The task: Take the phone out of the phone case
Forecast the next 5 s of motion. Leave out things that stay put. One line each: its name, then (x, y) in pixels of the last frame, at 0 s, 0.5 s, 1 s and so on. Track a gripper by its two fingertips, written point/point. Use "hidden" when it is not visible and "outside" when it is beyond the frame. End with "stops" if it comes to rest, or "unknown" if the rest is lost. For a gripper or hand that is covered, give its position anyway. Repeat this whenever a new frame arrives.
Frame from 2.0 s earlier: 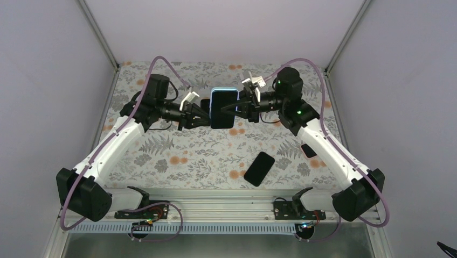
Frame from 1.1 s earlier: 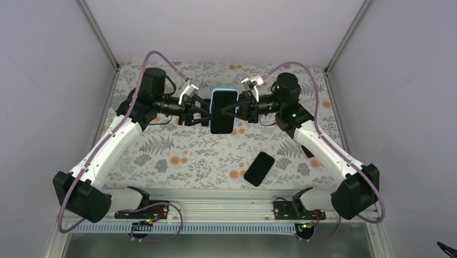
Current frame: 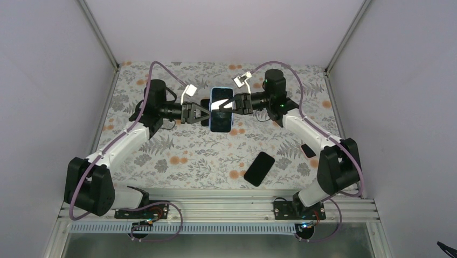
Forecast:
blue phone with black screen: (221, 110) (217, 102) (208, 95) (205, 93) (202, 93) (202, 94) (202, 93) (203, 89) (206, 80) (215, 67) (231, 64)
light blue phone case: (221, 110) (217, 103) (208, 95) (205, 94) (202, 94) (202, 95) (201, 94) (201, 94) (199, 94) (195, 95) (190, 109)
robot's left gripper: (213, 114)/(213, 115) (209, 107)/(209, 107) (201, 101)/(202, 101) (198, 100)/(198, 99) (196, 100)/(197, 99) (196, 100)/(196, 98) (196, 99)/(196, 98) (196, 98)/(197, 97) (194, 100)/(195, 99) (189, 101)/(190, 100) (184, 115)/(185, 114)
robot's right gripper: (219, 109)/(219, 108) (227, 101)/(227, 101) (231, 91)/(241, 83) (211, 104)/(224, 88) (200, 114)/(212, 96) (201, 109)/(213, 92) (202, 104)/(211, 89) (205, 92)/(206, 90) (210, 81)/(211, 80) (224, 73)/(225, 72) (237, 70)/(238, 69)

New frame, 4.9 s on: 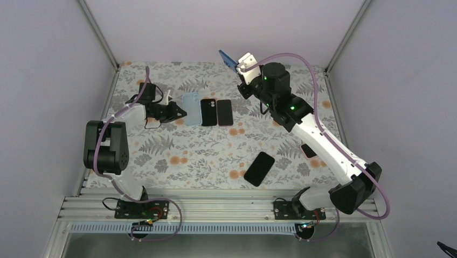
blue phone with black screen: (231, 63) (231, 67) (230, 68) (229, 70) (228, 61) (223, 50) (215, 67) (202, 78) (194, 87) (193, 91) (188, 88)
robot's left gripper: (185, 115)/(186, 114) (179, 119)/(180, 119) (180, 118)/(182, 118) (179, 117)/(184, 116) (164, 85)/(182, 83) (163, 53)/(179, 56) (173, 73)/(177, 69) (175, 74)/(178, 71) (182, 81)/(184, 79) (185, 81)/(185, 81) (179, 77)/(179, 76)
robot's right gripper: (237, 69)/(238, 68) (237, 72)/(238, 71) (236, 73)/(237, 72) (235, 74)/(236, 73) (235, 69)/(236, 69) (232, 52)/(233, 51) (215, 76)/(216, 75) (202, 88)/(202, 87) (193, 98)/(193, 97) (194, 103)/(194, 100) (194, 114)/(199, 95)

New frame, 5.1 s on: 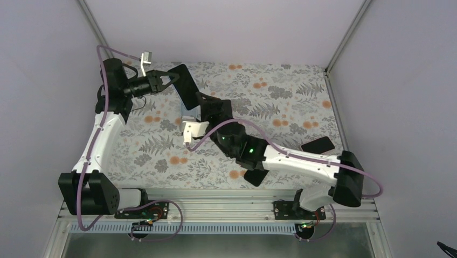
blue phone with black screen: (186, 87) (193, 92) (199, 96) (202, 98) (205, 99) (212, 99) (225, 98) (245, 99) (247, 106) (245, 108) (244, 110)
robot's left gripper: (178, 76)/(178, 76) (184, 81)/(185, 81) (195, 84)/(195, 85) (198, 86)/(198, 87) (200, 87)/(200, 88) (200, 86)/(201, 90) (194, 81)/(198, 89) stops
robot's right gripper: (191, 115)/(198, 93) (204, 105)/(218, 80) (219, 103)/(225, 91) (213, 105)/(215, 99) (211, 103)/(211, 101) (212, 103)/(212, 103) (230, 99)/(230, 99) (251, 103)/(251, 103) (251, 106)/(251, 106) (249, 109)/(249, 110) (247, 108)/(249, 109)

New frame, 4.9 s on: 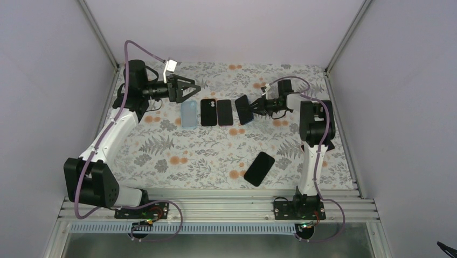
phone in black case: (259, 169) (259, 169) (259, 169) (259, 169) (259, 169) (259, 168) (259, 164) (258, 161) (256, 159) (253, 158) (250, 153)
robot's left gripper: (194, 82)/(200, 88) (192, 81)/(198, 86) (192, 84)/(202, 91) (213, 99)/(227, 110) (247, 150)/(254, 172) (267, 167)/(267, 191) (264, 160)/(264, 183) (248, 147)/(253, 169) (252, 148)/(257, 169) (255, 150)/(258, 166) (246, 145)/(251, 161)
robot's right gripper: (248, 108)/(249, 109) (246, 110)/(250, 115) (246, 102)/(255, 109) (262, 90)/(272, 94) (284, 85)/(296, 88) stops

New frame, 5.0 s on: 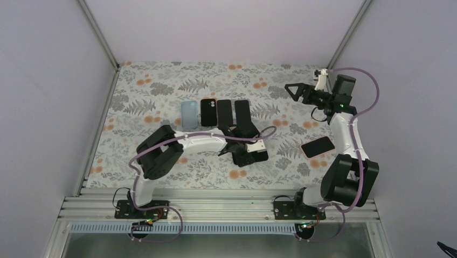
phone in black case: (251, 156) (248, 117) (246, 100) (244, 97) (242, 97) (233, 106) (229, 114) (227, 117) (226, 118) (225, 119) (222, 120)
robot's left gripper: (247, 146)/(251, 163) (241, 109)/(251, 124) (237, 91)/(250, 106) (237, 90)/(249, 105) (231, 87)/(244, 109) (219, 88)/(228, 115) (216, 90)/(225, 115) (218, 96)/(225, 119) (211, 113)/(214, 137) (218, 112)/(218, 128) (220, 116)/(220, 118)
robot's right gripper: (286, 86)/(299, 88) (284, 82)/(293, 86) (259, 87)/(264, 90) (253, 89)/(255, 90) (253, 89)/(253, 89) (241, 99)/(242, 99) (238, 108)/(239, 106) (236, 111)/(237, 110) (238, 110)/(237, 108) (233, 116)/(233, 115) (231, 115)/(231, 112)

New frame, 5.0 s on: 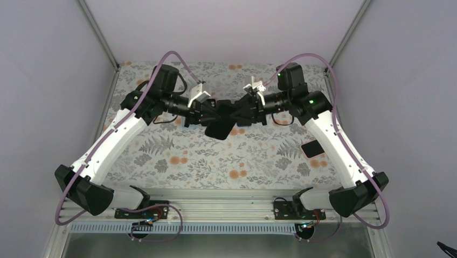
phone in black case: (222, 120) (219, 105) (220, 101) (229, 99) (230, 98) (231, 99) (230, 99) (232, 93) stops
robot's left gripper: (219, 115)/(219, 117) (214, 99)/(214, 100) (213, 93)/(214, 98) (206, 101)/(206, 113) (207, 108)/(207, 118) (214, 111)/(212, 119) (214, 111)/(213, 121) (215, 112)/(212, 123) (215, 110)/(214, 117) (214, 108)/(214, 113) (213, 106)/(213, 110)
robot's right gripper: (230, 116)/(230, 109) (225, 105)/(225, 96) (223, 96)/(223, 95) (232, 94)/(232, 93) (234, 93)/(233, 92) (234, 93)/(233, 92) (234, 93)/(234, 92) (236, 87)/(236, 86) stops

